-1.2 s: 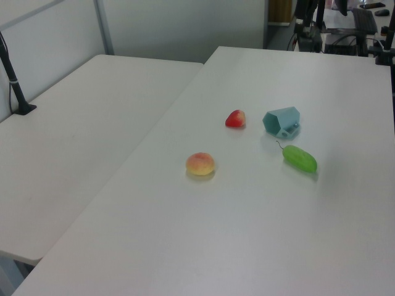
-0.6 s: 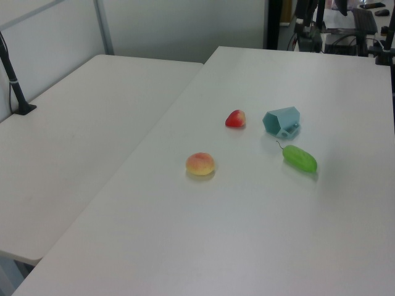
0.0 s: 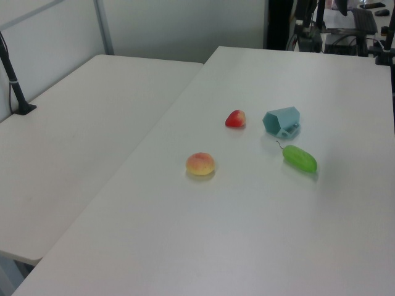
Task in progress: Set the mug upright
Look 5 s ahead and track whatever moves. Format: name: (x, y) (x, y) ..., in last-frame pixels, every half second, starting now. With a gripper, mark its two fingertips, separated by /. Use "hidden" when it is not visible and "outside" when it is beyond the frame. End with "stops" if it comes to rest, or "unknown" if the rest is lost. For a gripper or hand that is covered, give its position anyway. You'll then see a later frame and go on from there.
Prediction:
teal hexagonal mug: (282, 122) (282, 122) (282, 122) (282, 122) (282, 122) (282, 122) (282, 121) (283, 119) (279, 115) (271, 113) (258, 116)
gripper: (304, 27)/(297, 34) (302, 38)/(288, 50) (287, 58)/(268, 70) (277, 88)/(257, 102) (278, 106)/(258, 121) (287, 105)/(268, 121) (293, 108)/(276, 124) (289, 107)/(282, 114) (286, 108)/(284, 110) (276, 106)/(274, 107) (258, 115)/(257, 116)

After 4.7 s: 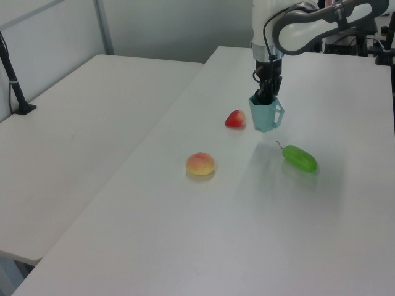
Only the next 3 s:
teal hexagonal mug: (266, 113) (253, 120) (247, 129) stops
gripper: (269, 111)/(268, 112) (251, 119)/(250, 120) (246, 129)/(246, 130) (246, 119)/(241, 128) (260, 65)/(251, 73) (303, 27)/(292, 33) (315, 18)/(304, 24)

